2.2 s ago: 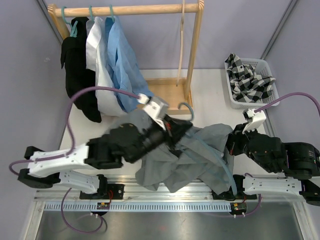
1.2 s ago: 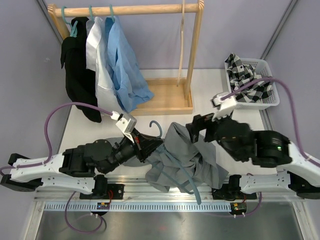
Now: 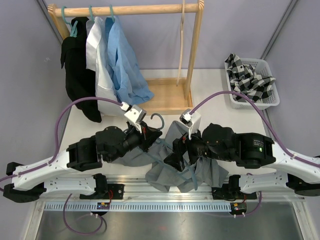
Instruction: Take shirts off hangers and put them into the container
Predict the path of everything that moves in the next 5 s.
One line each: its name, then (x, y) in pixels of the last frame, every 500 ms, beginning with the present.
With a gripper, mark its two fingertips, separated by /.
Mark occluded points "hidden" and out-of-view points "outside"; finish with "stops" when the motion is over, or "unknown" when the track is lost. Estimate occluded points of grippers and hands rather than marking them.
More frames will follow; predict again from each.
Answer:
gray-blue hanger: (167, 155) (174, 155) (167, 122) (163, 82) (166, 55) (162, 45) (163, 41) (168, 37) (173, 33) (169, 37) (167, 39)
beige hanger: (181, 44) (181, 44) (181, 44) (181, 44) (181, 44) (181, 44) (181, 43) (182, 41) (192, 36) (185, 39) (180, 40)
robot's left gripper: (161, 131)/(161, 131) (164, 131)/(168, 134) (126, 120)/(143, 128) (134, 139)/(150, 147) (136, 142)/(151, 151) (139, 142)/(154, 151) (139, 142)/(154, 152) (138, 143)/(154, 152) (140, 143)/(156, 152) (141, 141)/(157, 151) (145, 143)/(161, 153)
robot's right gripper: (165, 160)/(178, 146) (175, 153)/(177, 152) (174, 133)/(176, 132) (165, 95)/(167, 94) (173, 55)/(175, 55) (164, 52)/(165, 52) (165, 40)/(167, 40) (170, 38)/(172, 38) (163, 48)/(186, 44) (181, 100)/(202, 91) (194, 151)/(213, 149)

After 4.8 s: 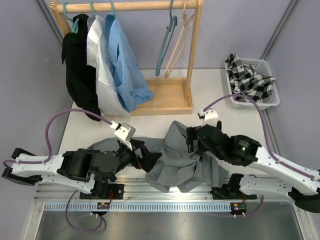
gray shirt: (178, 158) (162, 158) (146, 157) (154, 152) (183, 139) (241, 102) (264, 55) (269, 44) (265, 37) (250, 57) (249, 74)
gray-blue hanger: (167, 39) (168, 39) (169, 39) (171, 39) (175, 38) (177, 36) (178, 35) (177, 35) (177, 35) stops
beige hanger: (180, 40) (180, 40) (180, 40) (182, 40) (186, 40) stops
robot's left gripper: (144, 142)/(161, 152) (146, 145)/(162, 155) (145, 149)/(160, 160) (140, 149)/(155, 159) (141, 150)/(155, 160) (145, 151)/(160, 162) (147, 153)/(163, 164) (148, 155)/(163, 167) (142, 152)/(157, 163) (139, 152)/(154, 161) (139, 154)/(154, 162)
robot's right gripper: (188, 141)/(207, 137) (182, 152)/(200, 151) (151, 155)/(167, 152) (158, 151)/(158, 151) (203, 126)/(203, 126) (257, 96)/(257, 96) (271, 47)/(272, 47) (295, 9)/(295, 9) outside (254, 51)/(255, 51) (259, 82)/(259, 82)

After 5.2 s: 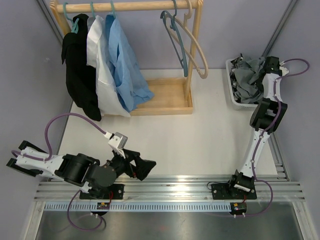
light blue shirt: (126, 70) (126, 70) (126, 70) (126, 70) (126, 70) (126, 70) (126, 70) (127, 69) (128, 69) (134, 68) (139, 67)
teal hanger: (118, 41) (118, 41) (118, 41) (118, 41) (118, 41) (118, 41) (118, 41) (118, 40) (120, 40) (128, 38) (137, 37)
robot's left gripper: (140, 153)/(155, 162) (142, 154)/(157, 162) (142, 152)/(157, 162) (140, 148)/(155, 159) (144, 146)/(159, 159) (143, 145)/(158, 158) (146, 150)/(161, 163) (149, 158)/(164, 171) (149, 159)/(163, 171) stops
robot's right gripper: (260, 90)/(260, 91) (256, 81)/(266, 90) (258, 51)/(275, 63) (236, 73)/(254, 68) (174, 80)/(184, 72) (136, 70)/(154, 62) (122, 60)/(141, 52) (113, 58)/(130, 51) (119, 50)/(131, 46) (123, 49)/(133, 45) (129, 31)/(138, 28)

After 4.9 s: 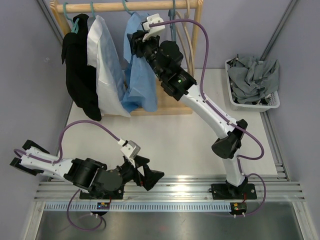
gray-blue hanger: (174, 38) (174, 38) (174, 38) (174, 38) (174, 38) (174, 38) (174, 39) (176, 38) (180, 36) stops
light blue shirt: (139, 67) (139, 67) (140, 67) (137, 68) (135, 66) (137, 69) (161, 80) (179, 110) (182, 122) (185, 125) (184, 126)
teal hanger: (137, 37) (137, 37) (137, 38) (132, 39) (127, 37) (130, 41) (157, 54) (170, 88) (170, 107) (171, 110) (169, 110)
robot's left gripper: (149, 160)/(163, 172) (149, 161)/(163, 173) (149, 161)/(162, 173) (148, 161)/(162, 173) (148, 161)/(161, 173) (148, 162)/(161, 174) (147, 155)/(161, 168) (136, 120)/(158, 130) (145, 98)/(167, 104) (164, 93)/(185, 101) (169, 91)/(188, 98)
robot's right gripper: (128, 35)/(138, 31) (133, 18)/(140, 16) (132, 44)/(145, 38) (140, 43)/(141, 43) (138, 42)/(139, 42) (132, 32)/(134, 31) (171, 56)/(173, 56) (188, 91)/(189, 90) (190, 111)/(191, 110) (193, 114)/(194, 113) (192, 114)/(193, 114)

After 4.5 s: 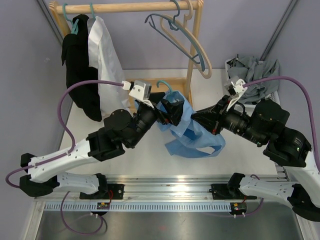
light blue shirt: (185, 125) (184, 126) (183, 126) (180, 125) (178, 116) (173, 114) (165, 113) (168, 117) (164, 116) (172, 144) (177, 150)
teal hanger: (171, 110) (169, 110) (168, 110) (164, 107) (160, 94) (154, 87) (127, 72) (129, 76) (127, 86) (157, 131) (167, 141)
robot's left gripper: (165, 93)/(186, 101) (170, 91)/(187, 97) (173, 88)/(178, 90) (169, 85)/(173, 87) (156, 58)/(161, 59) (155, 53)/(158, 55) (112, 37)/(116, 37) (111, 38)/(115, 38) (95, 40)/(98, 40) (164, 95)/(166, 95) (169, 104)/(171, 105)
robot's right gripper: (193, 114)/(194, 113) (191, 115)/(192, 114) (191, 116)/(192, 115) (190, 117)/(192, 114) (196, 124)/(200, 119) (196, 124)/(198, 122) (220, 123)/(220, 123) (238, 114)/(238, 114) (240, 116)/(240, 116) (219, 118)/(219, 118) (200, 121)/(209, 117)

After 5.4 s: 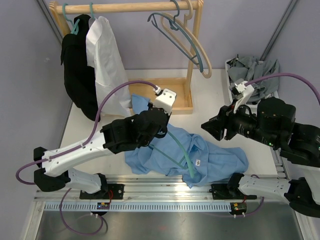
teal hanger: (169, 145) (177, 144) (180, 141) (180, 138) (175, 128) (164, 98) (153, 62) (153, 40) (171, 33) (163, 34) (158, 35)
beige hanger: (187, 38) (187, 38) (187, 38) (187, 38) (187, 38) (187, 38) (187, 38) (186, 38) (182, 37) (180, 38) (179, 38)
robot's left gripper: (165, 112)/(167, 113) (174, 114)/(176, 116) (176, 108)/(178, 110) (166, 103)/(187, 114) (131, 106)/(148, 113) (129, 121)/(143, 128) (134, 127)/(148, 134) (135, 130)/(149, 138) (140, 132)/(154, 140) stops
robot's right gripper: (201, 125)/(209, 119) (190, 139)/(196, 133) (188, 144)/(190, 142) (189, 141)/(190, 140) (191, 139)/(192, 138) (180, 111)/(181, 111) (157, 75)/(158, 74) (156, 50)/(157, 50) (169, 39)/(171, 39) (161, 46)/(162, 46) (161, 46)/(163, 46)

